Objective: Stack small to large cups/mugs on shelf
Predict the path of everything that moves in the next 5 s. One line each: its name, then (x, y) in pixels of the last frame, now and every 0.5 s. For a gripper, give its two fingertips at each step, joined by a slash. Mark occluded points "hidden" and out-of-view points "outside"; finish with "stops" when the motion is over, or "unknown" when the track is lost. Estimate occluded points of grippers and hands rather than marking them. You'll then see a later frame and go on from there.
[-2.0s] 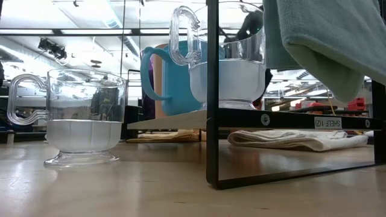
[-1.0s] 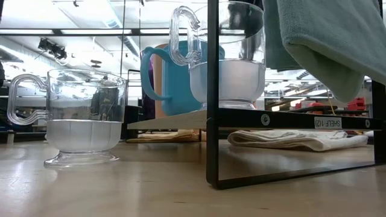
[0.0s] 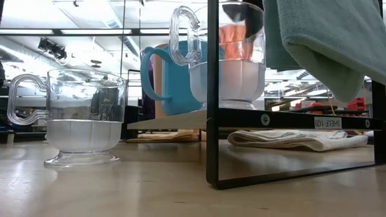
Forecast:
copper cup: (235, 51) (232, 69) (230, 77) (228, 81) hidden hidden hidden hidden hidden hidden hidden
robot's right gripper: (249, 39)/(249, 39) (242, 57)/(242, 57) (231, 63)/(231, 63) (229, 62)/(228, 62) (227, 63)/(227, 63) (230, 69)/(229, 69) (235, 67)/(227, 70) (225, 44)/(219, 47) outside outside (192, 5)/(192, 8)

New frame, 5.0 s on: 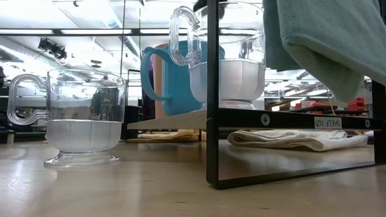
robot's left gripper: outside outside outside outside outside outside (125, 16)/(126, 13) (114, 46)/(113, 43) (109, 46)/(104, 41) (110, 46)/(104, 41) (114, 58)/(108, 53)
robot's right gripper: (192, 5)/(192, 8) (178, 50)/(179, 53) (165, 61)/(166, 64) (162, 66)/(163, 69) (156, 76)/(158, 80) (147, 70)/(149, 74) (164, 26)/(165, 30) outside (195, 3)/(195, 7) (199, 8)/(199, 11) (199, 9)/(200, 12)

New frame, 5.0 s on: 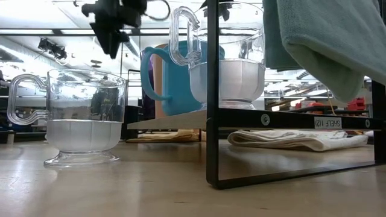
black mug: (124, 123) (124, 123) (124, 123) (124, 123) (124, 123) (124, 123) (127, 119) (138, 76) (151, 44) (160, 34) (161, 32)
robot's left gripper: (114, 58)/(108, 53) (115, 83)/(117, 81) (119, 92)/(123, 91) (115, 102)/(119, 101) (114, 110)/(118, 109) (112, 115)/(115, 115) (118, 111)/(118, 111) (128, 72)/(129, 72) (137, 42)/(137, 42) (150, 34)/(151, 33) (151, 33)/(152, 33)
robot's right gripper: (199, 9)/(200, 12) (199, 8)/(200, 11) (199, 8)/(200, 11) (199, 8)/(200, 11) (198, 7)/(199, 11) (197, 5)/(198, 8) (197, 5)/(198, 8) (197, 5)/(198, 8) outside (187, 5)/(186, 6) (185, 10)/(185, 13)

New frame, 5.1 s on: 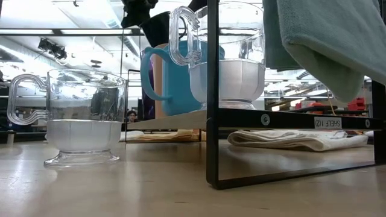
black mug: (162, 32) (163, 30) (163, 29) (167, 30) (170, 31) (189, 12) hidden hidden hidden (274, 13) (276, 28)
robot's left gripper: (152, 33)/(152, 33) (153, 32)/(154, 32) (154, 32)/(155, 31) (160, 30)/(162, 26) (162, 4)/outside outside stops
robot's right gripper: (185, 10)/(184, 13) (183, 17)/(183, 21) (179, 24)/(179, 24) (180, 25)/(180, 25) (182, 29)/(182, 29) outside/(188, 0) outside outside outside outside outside

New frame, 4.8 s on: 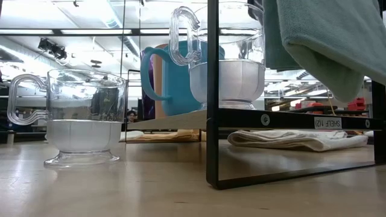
black mug: (274, 15) (279, 48) (282, 65) (279, 61) (283, 74) (282, 69) (275, 69) (270, 73) (268, 76) (270, 77) (271, 78)
robot's right gripper: outside outside (290, 20)/(290, 21) (286, 31)/(285, 32) (286, 57)/(286, 58) (299, 38)/(299, 38) (301, 38)/(300, 38) (287, 43)/(286, 43) (288, 47)/(287, 47) (295, 46)/(293, 47) (301, 48)/(300, 49)

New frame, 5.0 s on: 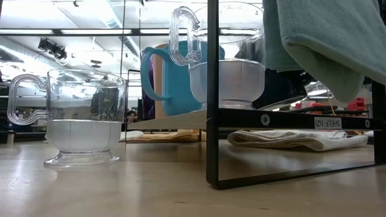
black mug: (271, 78) (264, 81) (260, 83) (255, 85) stops
robot's left gripper: outside outside (147, 0)/outside (147, 0)/outside (147, 1)/outside (146, 1)/(147, 0) (146, 1)/(147, 0) (146, 1)/(147, 0) (146, 1)/(147, 0) outside outside
robot's right gripper: (301, 48)/(300, 49) (290, 52)/(289, 52) (282, 65)/(280, 66) (287, 72)/(273, 78) (288, 73)/(276, 79) (291, 82)/(279, 87) (292, 89)/(280, 94) (296, 84)/(285, 89) (316, 73)/(304, 80) outside outside

